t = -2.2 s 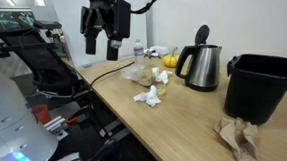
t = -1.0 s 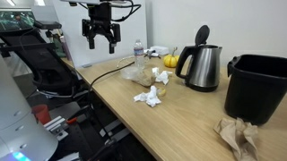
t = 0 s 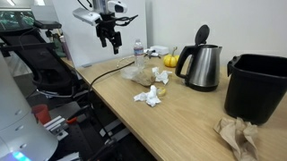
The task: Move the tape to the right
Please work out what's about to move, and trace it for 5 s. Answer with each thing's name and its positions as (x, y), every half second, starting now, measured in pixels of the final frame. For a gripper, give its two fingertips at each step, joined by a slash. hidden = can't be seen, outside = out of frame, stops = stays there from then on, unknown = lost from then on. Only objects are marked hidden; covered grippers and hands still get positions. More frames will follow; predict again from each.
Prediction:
clear tape roll: (131, 73) (131, 73) (131, 73) (131, 73) (131, 73) (131, 73) (131, 73) (131, 72) (128, 71) (124, 70) (122, 67)
gripper: (116, 54)/(105, 47) (121, 62)/(113, 56) (123, 61)/(114, 56) (127, 64)/(120, 59) (137, 67)/(128, 63) (136, 73)/(128, 69) (138, 75)/(131, 70) (138, 76)/(133, 72) (138, 75)/(136, 73) (132, 76)/(130, 74) (125, 64)/(123, 62)

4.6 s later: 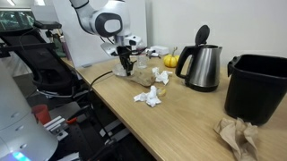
clear tape roll: (124, 70) (121, 67) (120, 64) (131, 62) (142, 59) (160, 69) (171, 103) (173, 122) (173, 127) stops
gripper: (129, 75)/(127, 73) (125, 63)/(123, 61) (124, 71)/(123, 68) (145, 66)/(145, 62) (147, 66)/(147, 63) (157, 75)/(158, 71) (165, 116)/(170, 110) (150, 144)/(158, 138) (157, 138)/(164, 133) (159, 129)/(172, 120) (156, 104)/(177, 92)

